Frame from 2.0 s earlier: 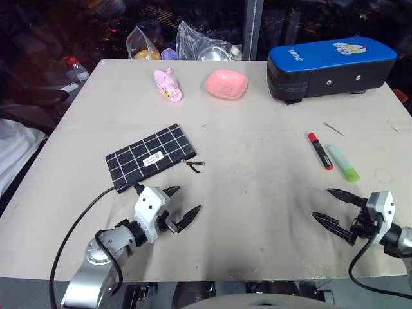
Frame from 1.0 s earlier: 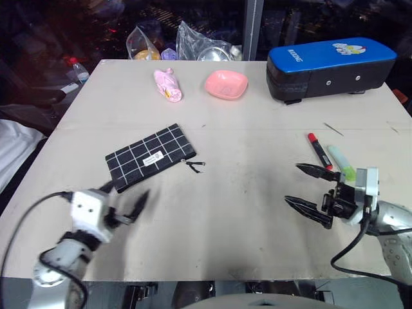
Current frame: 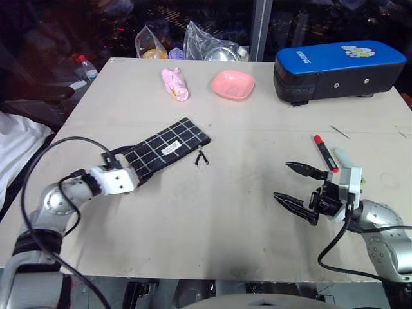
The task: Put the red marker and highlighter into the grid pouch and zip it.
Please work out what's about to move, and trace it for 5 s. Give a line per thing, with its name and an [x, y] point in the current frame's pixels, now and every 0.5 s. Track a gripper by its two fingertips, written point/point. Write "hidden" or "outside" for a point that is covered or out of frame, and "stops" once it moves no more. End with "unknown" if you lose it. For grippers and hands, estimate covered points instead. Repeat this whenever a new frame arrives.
black grid pouch: [164, 151] [174, 139] [205, 126] [232, 129] [239, 131] [239, 132] [239, 131] [243, 129] [247, 127] [251, 126] [252, 126]
left gripper: [141, 145]/[157, 168] [167, 149]/[173, 153] [191, 129]/[194, 132] [216, 131]/[218, 134] [225, 135]/[226, 138] [226, 137]/[228, 140] [226, 137]/[228, 140] [229, 135]/[232, 138] [233, 133]/[235, 136] stops
right gripper: [273, 194]/[285, 163] [274, 192]/[288, 163] [263, 170]/[283, 146] [256, 140]/[279, 128] [256, 131]/[272, 125] [257, 127]/[269, 123] [260, 125]/[265, 122] [253, 127]/[256, 125] [242, 131]/[245, 128] [236, 140]/[243, 127] [246, 143]/[256, 122]

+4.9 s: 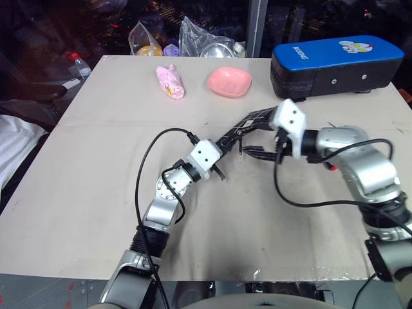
black grid pouch: [252, 126] [255, 128] [258, 129] [261, 129] [262, 128] [262, 128] [262, 128] [264, 129] [269, 133] stops
red-capped black marker: [324, 151] [324, 151] [324, 151] [325, 152] [326, 152] [324, 152] [315, 133] [305, 126] hidden hidden hidden
left gripper: [236, 132]/[238, 135] [237, 131]/[239, 135] [243, 134]/[245, 137] [246, 134]/[248, 137] [246, 134]/[248, 137] [246, 134]/[248, 137] [247, 133]/[248, 136] [248, 135]/[250, 138] [251, 138]/[253, 141] stops
right gripper: [241, 149]/[253, 124] [267, 118]/[270, 116] [259, 133]/[262, 120] [283, 140]/[300, 120] [307, 158]/[333, 145] [318, 167]/[335, 162] [323, 147]/[331, 140] [315, 138]/[320, 123] [306, 139]/[312, 113] [313, 144]/[330, 114] [335, 171]/[363, 161]

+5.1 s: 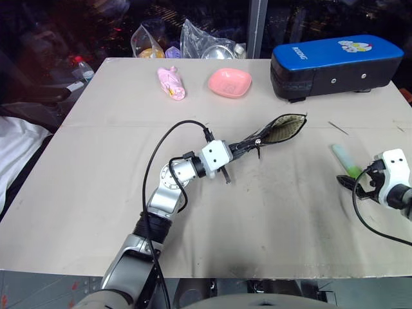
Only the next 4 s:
black grid pouch: [272, 134] [272, 133] [278, 134] [284, 135] stops
green highlighter: [347, 162] [352, 144] [312, 134] [294, 133] [284, 136] [277, 138] [276, 137] [276, 136] hidden
left gripper: [254, 140]/[255, 144] [254, 138]/[256, 142] [259, 139]/[260, 143] [264, 141]/[265, 144] [266, 141]/[267, 144] stops
right gripper: [337, 177]/[365, 171] [350, 158]/[362, 151] [320, 140]/[323, 127] [300, 144]/[304, 128] [285, 156]/[295, 139] [263, 164]/[280, 150] [257, 150]/[267, 144] [266, 143]/[269, 140] [314, 127]/[316, 124]

